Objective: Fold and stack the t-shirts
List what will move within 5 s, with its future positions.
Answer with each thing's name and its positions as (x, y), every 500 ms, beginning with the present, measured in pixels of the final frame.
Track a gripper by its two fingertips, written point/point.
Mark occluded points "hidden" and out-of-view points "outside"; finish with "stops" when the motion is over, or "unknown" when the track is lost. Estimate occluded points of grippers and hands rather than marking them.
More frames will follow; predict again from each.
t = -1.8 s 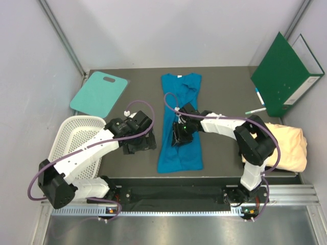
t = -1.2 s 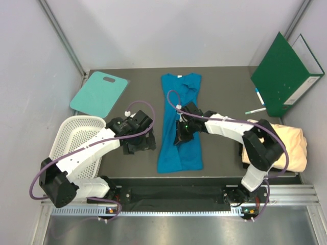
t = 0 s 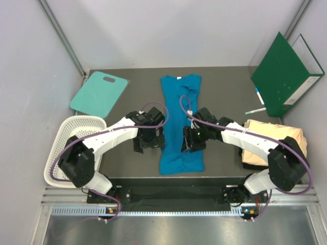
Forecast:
robot's left gripper: (143, 152)/(161, 150) (144, 152)/(162, 149) (141, 155)/(159, 151) (141, 156)/(159, 152) (150, 135)/(168, 135) (152, 125)/(168, 128) (137, 122)/(153, 119) stops
robot's right gripper: (182, 151)/(190, 151) (183, 162)/(186, 163) (182, 169)/(183, 169) (182, 169)/(193, 169) (189, 98)/(205, 100) (185, 95)/(190, 97) (180, 87)/(186, 89) (181, 94)/(185, 96) (183, 101)/(183, 101) (188, 101)/(188, 101) (189, 110)/(202, 114)

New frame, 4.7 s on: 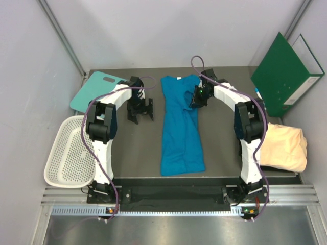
robot's left gripper: (138, 124)/(153, 120) (140, 127)/(155, 123) (141, 132)/(156, 126) (140, 135)/(155, 129) (140, 135)/(155, 129) (141, 134)/(155, 128) stops
robot's right gripper: (190, 107)/(191, 107) (191, 110)/(206, 114) (188, 88)/(196, 89) (189, 92)/(196, 93) (194, 93)/(194, 93) (204, 91)/(204, 91) (193, 85)/(193, 85) (181, 90)/(181, 90) (183, 93)/(183, 93) (195, 94)/(195, 94) (205, 95)/(205, 95)

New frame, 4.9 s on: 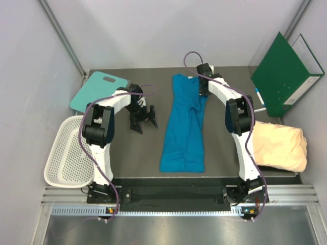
robot's left gripper: (143, 133)/(157, 128) (143, 133)/(157, 128) (143, 133)/(157, 127) (143, 133)/(157, 127) (143, 133)/(157, 128) (143, 133)/(158, 127) (143, 133)/(158, 127) (144, 132)/(158, 127) (152, 150)/(166, 143) (159, 162)/(173, 156) (163, 168)/(170, 165)
robot's right gripper: (205, 95)/(205, 95) (201, 86)/(201, 86) (194, 94)/(194, 94) (201, 97)/(201, 97) (206, 100)/(206, 100) (212, 96)/(212, 96) (200, 89)/(200, 89) (201, 98)/(213, 100) (203, 136)/(217, 141) (200, 153)/(209, 158) (200, 166)/(202, 168)

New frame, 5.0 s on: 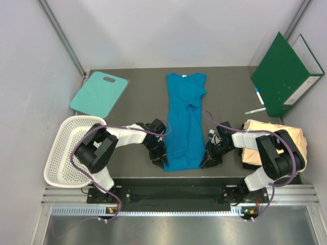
blue t-shirt: (185, 122) (186, 117) (185, 104) stops
robot's left gripper: (165, 168)/(169, 166) (170, 158)/(170, 158) (170, 127)/(170, 127) (173, 120)/(173, 120) (166, 106)/(177, 98) (160, 124)/(172, 116) (164, 125)/(176, 117) (166, 123)/(179, 115) (164, 127)/(177, 120) stops
robot's right gripper: (200, 167)/(201, 167) (200, 155)/(200, 155) (196, 129)/(196, 129) (196, 119)/(196, 119) (198, 102)/(205, 108) (204, 99)/(204, 99) (185, 119)/(185, 119) (187, 113)/(187, 113) (188, 97)/(188, 97) (190, 103)/(190, 103) (186, 113)/(186, 113)

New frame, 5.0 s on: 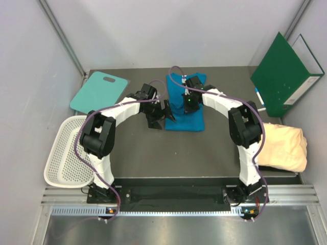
blue t-shirt: (185, 102) (185, 102) (185, 102) (185, 102) (185, 105) (186, 109) (186, 113) (186, 109) (186, 105) stops
robot's left gripper: (162, 128)/(176, 121) (161, 129)/(174, 122) (158, 131)/(172, 125) (160, 134)/(170, 129) (169, 130)/(169, 130) (166, 130)/(166, 130) (165, 126)/(165, 126) (174, 101)/(174, 101) (174, 88)/(174, 88) (170, 93)/(177, 82) (167, 93)/(175, 85)
robot's right gripper: (185, 113)/(185, 113) (182, 108)/(182, 108) (192, 95)/(193, 95) (208, 118)/(216, 123) (200, 130)/(200, 130) (201, 128)/(201, 128) (205, 137)/(205, 137) (202, 109)/(202, 109) (202, 95)/(202, 95) (204, 86)/(211, 90) (213, 83)/(228, 90)

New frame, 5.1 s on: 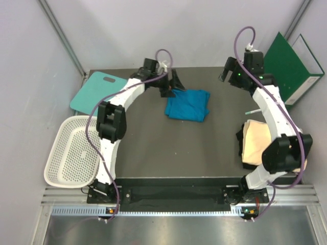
folded peach t-shirt: (275, 146) (275, 146) (275, 146) (274, 146) (262, 143) (243, 139) (239, 138) stops
folded black t-shirt: (268, 148) (268, 148) (268, 148) (267, 148) (255, 145) (237, 142) (234, 141) stops
robot's left gripper: (177, 97)/(186, 91) (183, 124)/(195, 120) (155, 102)/(166, 94) (156, 102)/(167, 94) (155, 102)/(166, 94) (153, 104)/(164, 96) (162, 111)/(174, 104) (176, 109)/(176, 109) (173, 107)/(173, 107) (170, 109)/(177, 104) (147, 96)/(159, 88)
robot's right gripper: (221, 77)/(238, 84) (225, 126)/(244, 125) (229, 143)/(242, 135) (252, 142)/(253, 141) (239, 140)/(241, 139) (208, 138)/(217, 135) (200, 103)/(217, 107) (197, 108)/(208, 117) (191, 104)/(199, 112) (185, 108)/(186, 109) (191, 104)/(193, 104)

